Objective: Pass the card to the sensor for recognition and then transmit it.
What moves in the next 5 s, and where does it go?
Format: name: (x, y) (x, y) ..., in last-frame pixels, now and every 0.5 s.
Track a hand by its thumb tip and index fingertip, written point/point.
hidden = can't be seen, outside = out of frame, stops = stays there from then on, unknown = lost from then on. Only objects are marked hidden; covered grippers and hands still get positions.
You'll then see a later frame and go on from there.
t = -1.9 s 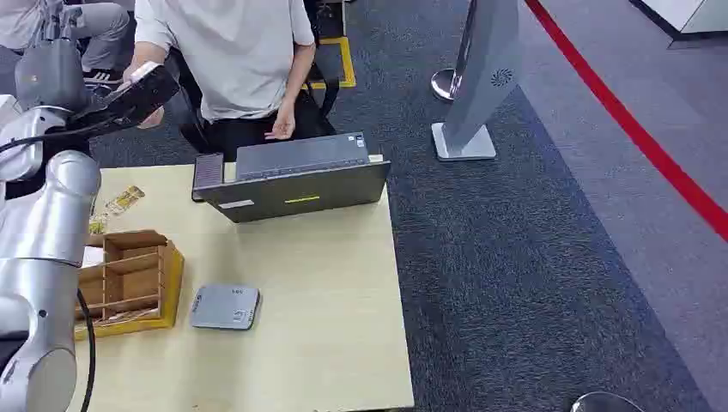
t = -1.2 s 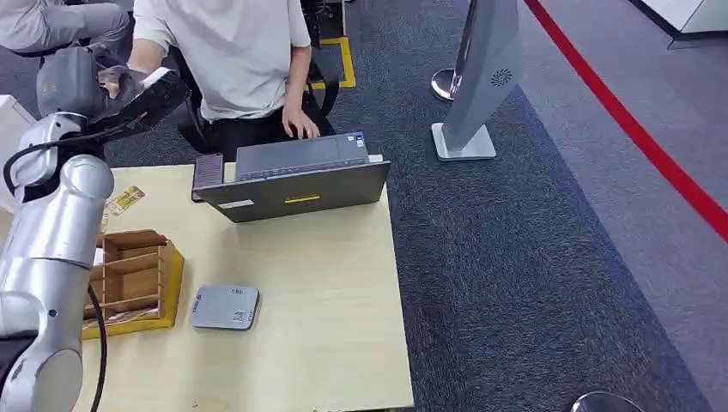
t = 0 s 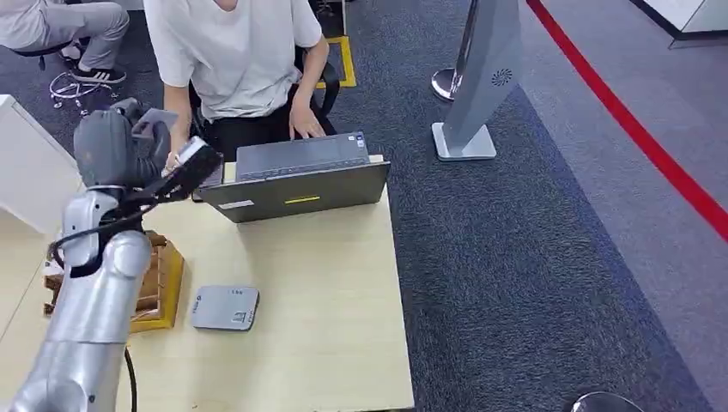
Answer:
white ID card: (155, 124) (169, 226) (174, 261) (183, 261) (221, 263) (227, 264) (234, 271) (229, 288) (219, 304) (215, 308) (214, 287)
black smartphone: (208, 178) (207, 178) (201, 192) stops
robot hand: (159, 125)/(138, 106) (182, 219)/(171, 211) (188, 253)/(177, 244) (195, 256)/(185, 246) (224, 266)/(217, 253) (230, 269)/(223, 254) (238, 274)/(231, 258) (231, 291)/(226, 275) (222, 306)/(217, 291) (219, 311)/(214, 294) (218, 290)/(213, 275)
human hand on the left: (185, 166)/(177, 175) (216, 154)/(189, 180) (220, 174)/(188, 189) (189, 180)/(188, 187) (189, 179)/(191, 186) (191, 178)/(191, 186) (189, 178)/(190, 186) stops
human hand on the right: (292, 138)/(306, 141) (292, 138)/(306, 141) (295, 138)/(308, 141) (295, 138)/(308, 141) (295, 138)/(307, 141) (296, 137)/(308, 140) (307, 131)/(315, 138) (297, 137)/(306, 144) (285, 141)/(292, 149) (284, 143)/(290, 151) (279, 144)/(285, 152)
background person's hand: outside outside outside outside outside outside outside (100, 2)/(97, 9) (99, 27)/(98, 36) (94, 47)/(95, 56) (91, 52)/(91, 61)

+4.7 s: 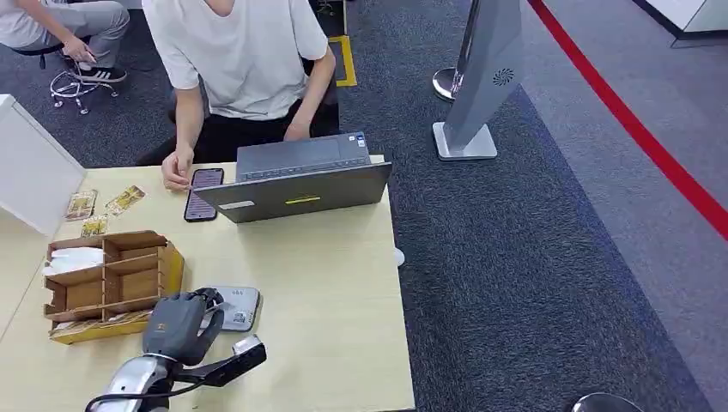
white ID card: (215, 308) (214, 272) (213, 236) (189, 194) (132, 133) (114, 109) (154, 195) stops
robot hand: (218, 312)/(214, 295) (218, 276)/(212, 262) (217, 239)/(210, 229) (193, 200)/(184, 189) (140, 133)/(130, 121) (124, 110)/(114, 97) (155, 132)/(106, 68) (169, 203)/(110, 140) (173, 266)/(126, 208) (175, 300)/(147, 235) (173, 312)/(153, 244)
human hand on the left: (183, 176)/(189, 184) (184, 177)/(190, 185) (184, 177)/(192, 185) (182, 175)/(176, 181) (135, 125)/(129, 135) (117, 106)/(114, 117) (137, 153)/(132, 161) (158, 180)/(158, 187) (168, 180)/(177, 190) (182, 181)/(190, 189) (207, 179)/(187, 194)
human hand on the right: (284, 143)/(290, 151) (276, 144)/(282, 152) (267, 144)/(273, 153) stops

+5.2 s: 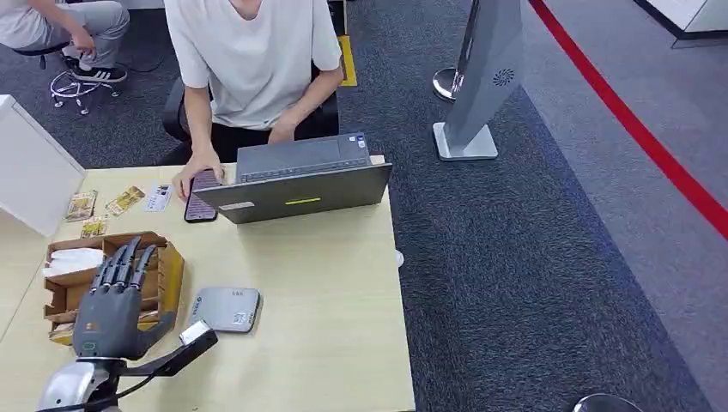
robot hand: (172, 314)/(154, 246) (164, 330)/(150, 261) (143, 369)/(140, 298) (142, 351)/(131, 280) (138, 344)/(124, 274) (125, 340)/(106, 272) (122, 341)/(95, 278) (130, 337)/(101, 273) (133, 335)/(105, 271) (129, 332)/(108, 280) (123, 329)/(111, 291)
human hand on the left: (221, 180)/(187, 197) (225, 182)/(191, 199) (212, 181)/(196, 197) (208, 182)/(197, 195) (199, 184)/(194, 195) (184, 195)/(189, 201) stops

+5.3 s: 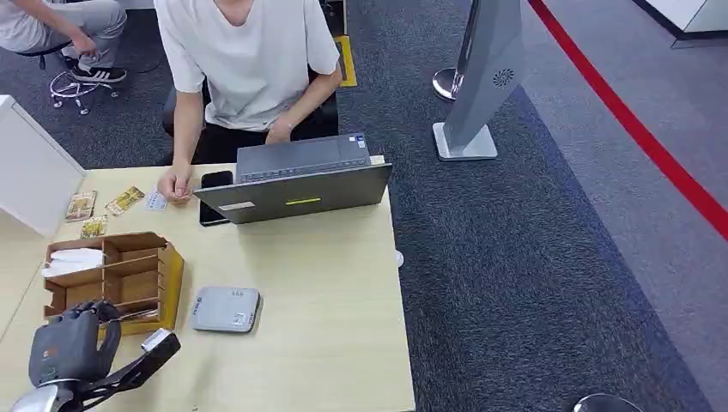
yellow printed card: (130, 315) (127, 313) (119, 303) (116, 206) (113, 109) (133, 74) (168, 79) hidden hidden hidden hidden
robot hand: (115, 322)/(113, 310) (114, 320)/(110, 306) (114, 306)/(111, 295) (106, 213)/(101, 199) (98, 119)/(91, 104) (116, 96)/(96, 61) (151, 121)/(111, 52) outside outside outside outside
human hand on the left: (180, 193)/(185, 199) (179, 193)/(184, 199) (168, 190)/(171, 197) (143, 140)/(137, 142) (117, 90)/(102, 88) (133, 75)/(120, 75) (176, 83)/(172, 89) (200, 112)/(196, 119) (224, 142)/(220, 149) (234, 153)/(230, 160) (236, 152)/(231, 160)

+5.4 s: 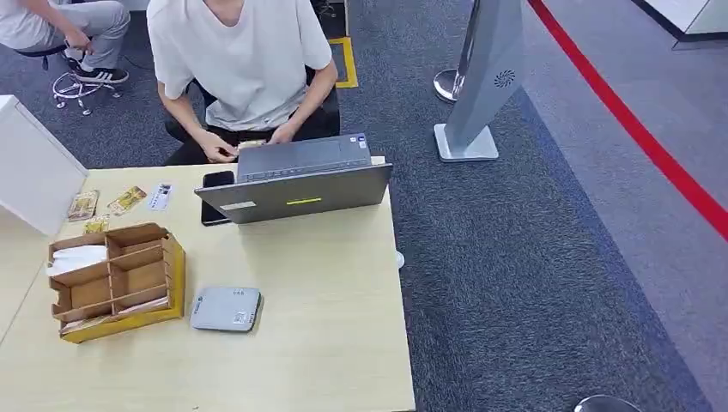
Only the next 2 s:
yellow printed card: (251, 147) (249, 145) hidden (224, 154) (163, 259)
human hand on the right: (266, 143)/(273, 151) (262, 144)/(270, 151) (244, 143)/(254, 150) (215, 154)/(221, 167) (160, 255)/(165, 265)

